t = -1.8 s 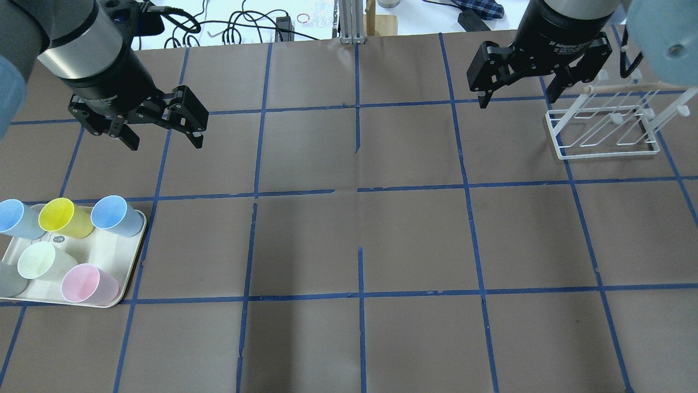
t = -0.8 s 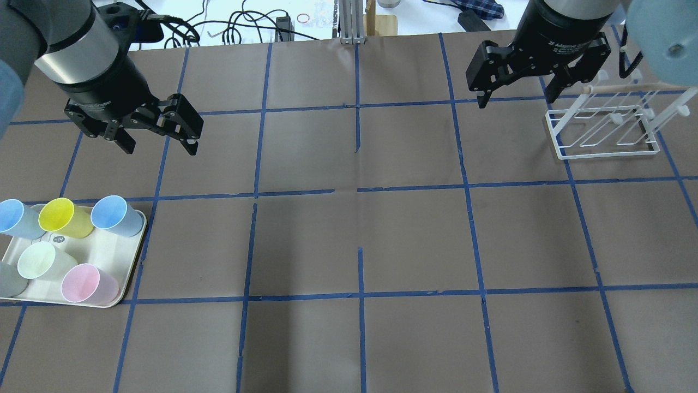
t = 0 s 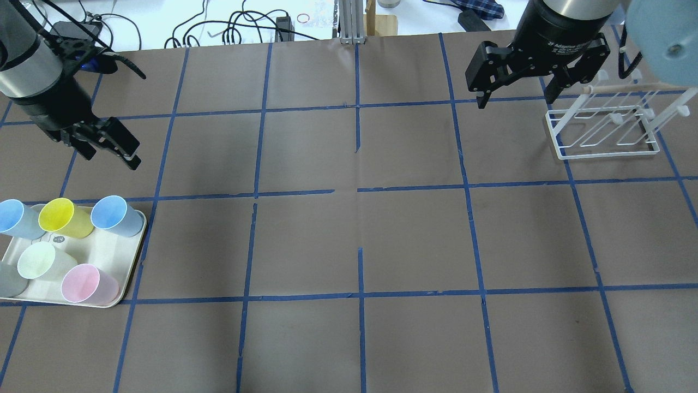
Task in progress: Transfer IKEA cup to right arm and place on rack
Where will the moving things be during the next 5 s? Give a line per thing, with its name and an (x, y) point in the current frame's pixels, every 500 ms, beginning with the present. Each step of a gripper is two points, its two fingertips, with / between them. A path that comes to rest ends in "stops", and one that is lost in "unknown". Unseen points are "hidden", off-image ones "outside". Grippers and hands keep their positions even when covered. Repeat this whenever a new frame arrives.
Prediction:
light blue cup: (117, 216) (117, 216) (117, 216) (117, 216) (116, 215) (116, 201) (143, 172) (223, 145) (305, 117) (391, 85) (422, 83)
robot's left gripper: (84, 157)/(122, 168) (75, 167)/(102, 185) (81, 187)/(105, 206) (92, 201)/(112, 217) (104, 209)/(108, 213) (102, 199)/(102, 199) (128, 169)/(128, 169) (217, 138)/(218, 137) (319, 125)/(319, 124) (386, 102)/(386, 101) (417, 98)/(417, 97)
robot's right gripper: (481, 103)/(544, 100) (481, 103)/(543, 100) (481, 103)/(543, 100) (481, 103)/(543, 100) (481, 103)/(543, 100) (482, 103)/(544, 99) (492, 99)/(554, 98) (517, 94)/(576, 103) (522, 91)/(570, 118) (531, 75)/(564, 124) (545, 59)/(564, 126)

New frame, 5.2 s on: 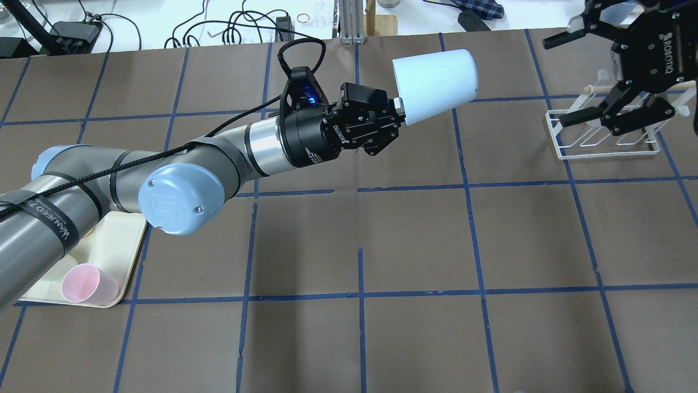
light blue cup: (434, 85) (452, 90) (468, 100) (481, 106) (486, 103) (488, 102) (489, 103) (488, 102) (487, 99) (492, 92) (504, 95)
robot's left gripper: (431, 105)/(430, 104) (446, 109)/(445, 108) (462, 120)/(462, 118) (474, 127)/(474, 126) (477, 122)/(477, 121) (478, 122)/(478, 120) (479, 122)/(479, 121) (479, 122)/(478, 121) (479, 125)/(478, 118) (451, 126)/(446, 89) (372, 136)/(372, 92)
robot's right gripper: (545, 47)/(559, 120) (542, 36)/(552, 111) (529, 37)/(540, 113) (508, 50)/(521, 124) (493, 64)/(509, 138) (492, 63)/(509, 138) (493, 60)/(508, 135) (489, 69)/(501, 127) (489, 66)/(499, 121) (493, 57)/(503, 112) (507, 73)/(524, 120)

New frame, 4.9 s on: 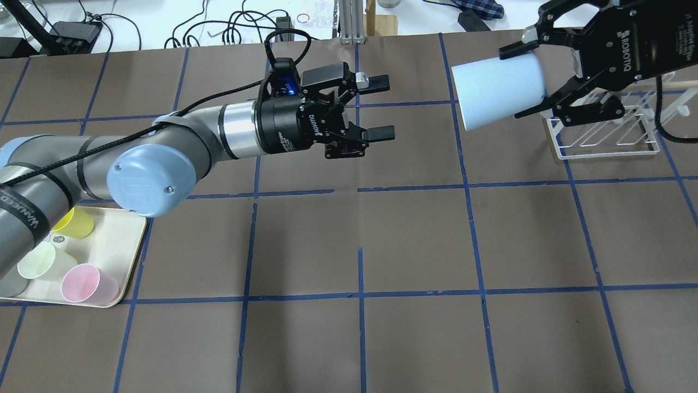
light blue cup: (498, 91) (541, 126) (596, 128) (633, 114) (633, 110) (629, 108) (619, 110) (611, 118) (609, 130) stops
robot's left gripper: (381, 134)/(378, 89) (329, 151)/(344, 119) (249, 150)/(284, 140) (164, 131)/(214, 133) (139, 125)/(197, 123) (145, 119)/(202, 116) stops
robot's right gripper: (504, 67)/(519, 116) (535, 105)/(562, 135) (589, 115)/(626, 127) (617, 103)/(656, 107) (619, 95)/(658, 97) (612, 98)/(649, 99) (603, 102)/(638, 103) (596, 100)/(635, 102) (589, 89)/(639, 90) (543, 90)/(595, 90) (507, 116)/(564, 114)

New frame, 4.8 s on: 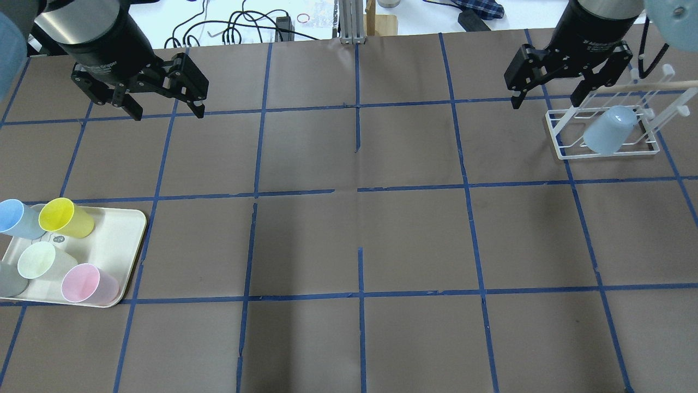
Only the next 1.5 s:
robot's right gripper: (516, 105)/(571, 104) (502, 129)/(564, 126) (496, 123)/(557, 120) (496, 114)/(557, 111)

